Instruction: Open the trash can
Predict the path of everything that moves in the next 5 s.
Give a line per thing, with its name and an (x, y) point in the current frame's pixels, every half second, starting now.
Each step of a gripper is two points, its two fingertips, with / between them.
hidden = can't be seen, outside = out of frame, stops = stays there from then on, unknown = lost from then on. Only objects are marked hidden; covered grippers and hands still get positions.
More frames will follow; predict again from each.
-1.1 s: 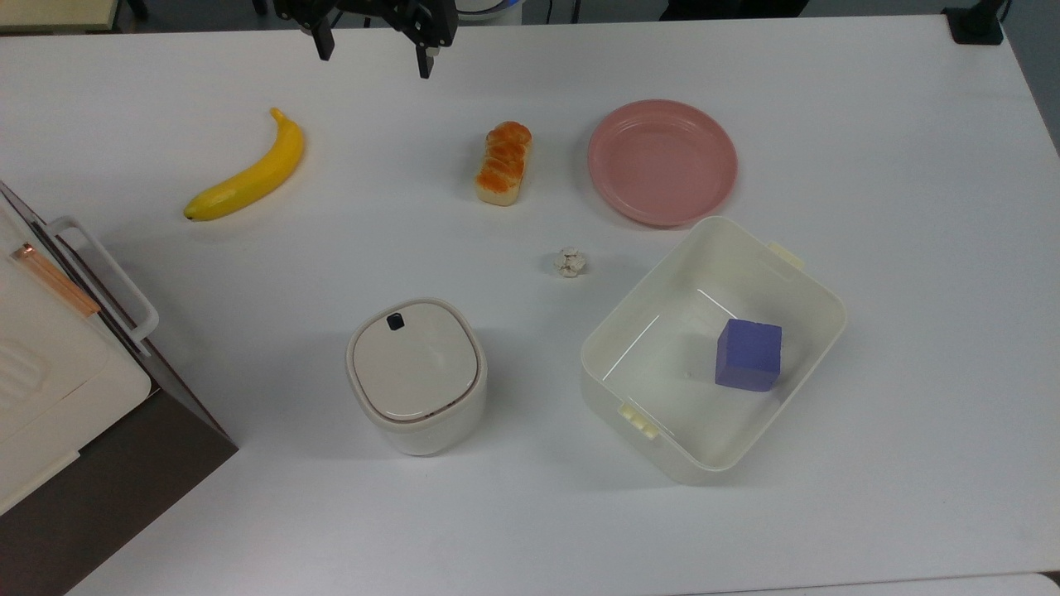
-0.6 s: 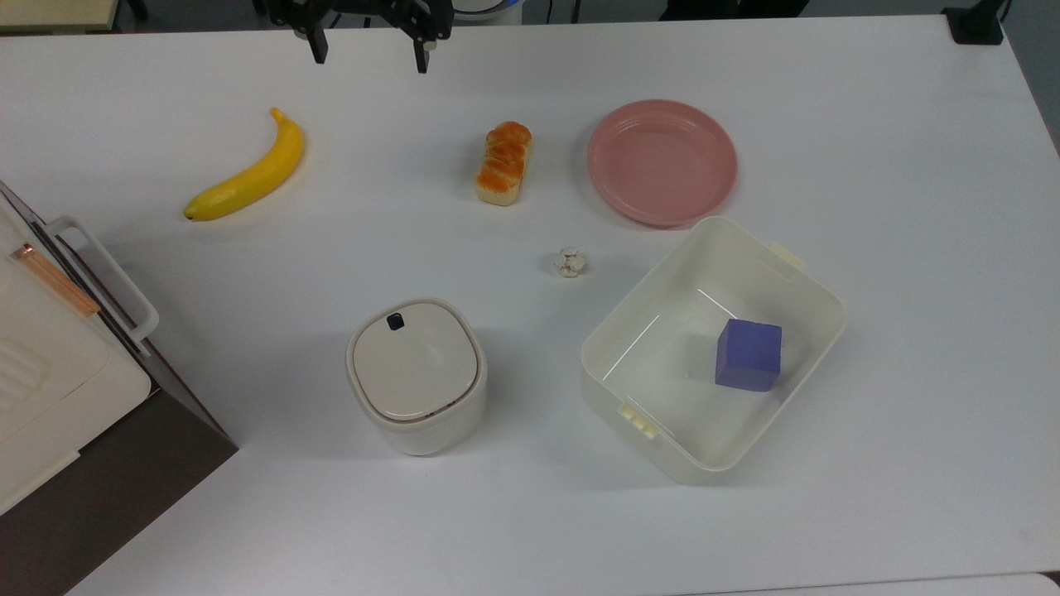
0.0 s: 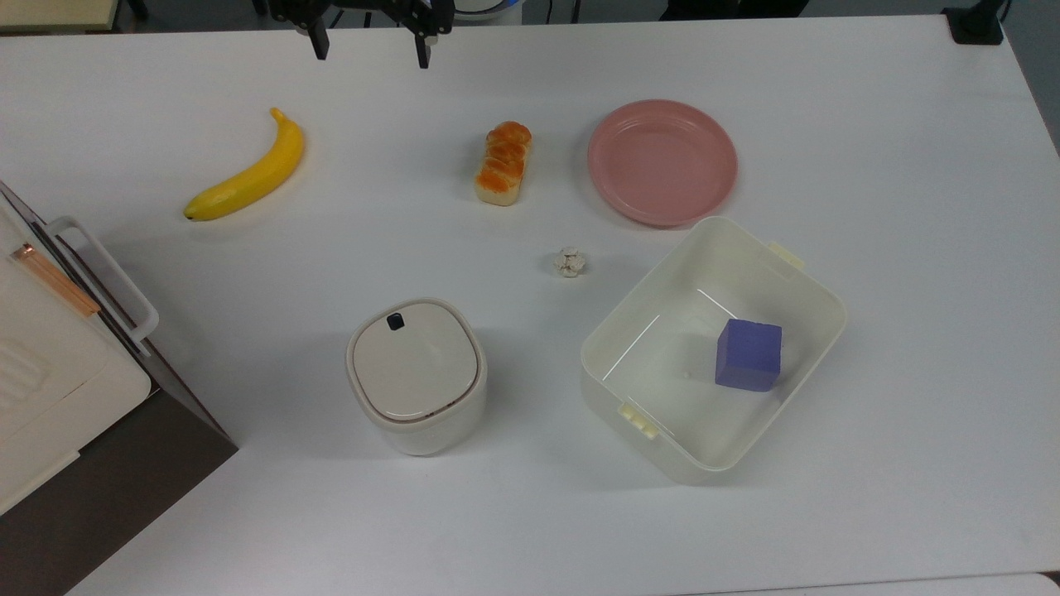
gripper: (331, 55)/(423, 63) (344, 59)/(436, 66) (342, 59)/(434, 65) (354, 63)/(437, 67) (376, 147)/(385, 149) (353, 246)/(354, 246) (390, 306)/(391, 306) (386, 315)/(386, 315) (381, 320)/(382, 320) stops

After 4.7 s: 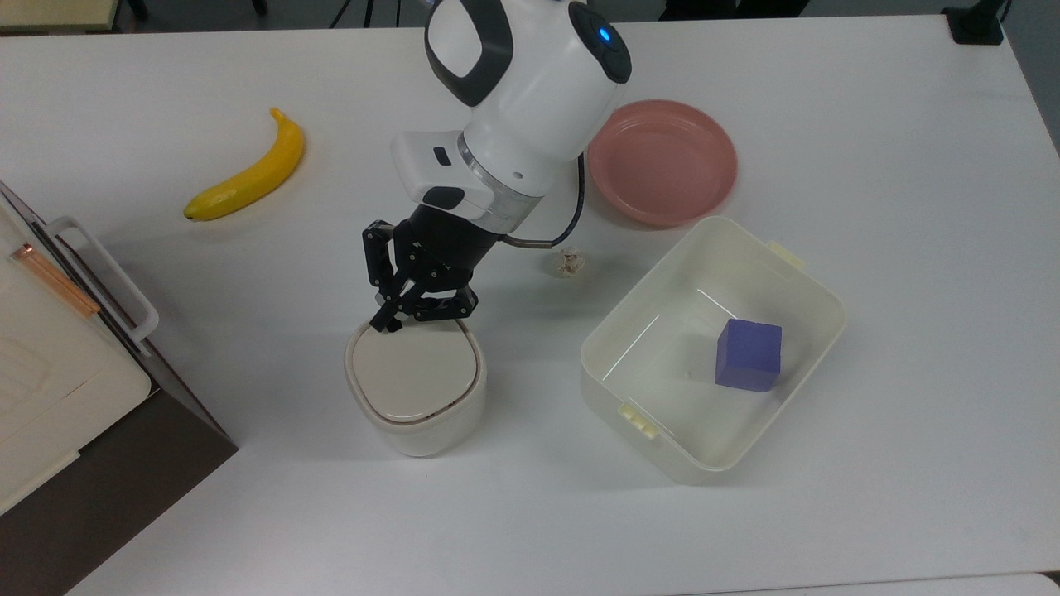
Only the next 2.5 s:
gripper: (379, 325)/(380, 326) (380, 326)/(381, 327) (361, 314)/(361, 314) (358, 212)/(359, 212) (348, 86)/(371, 91) (308, 41)/(400, 61)

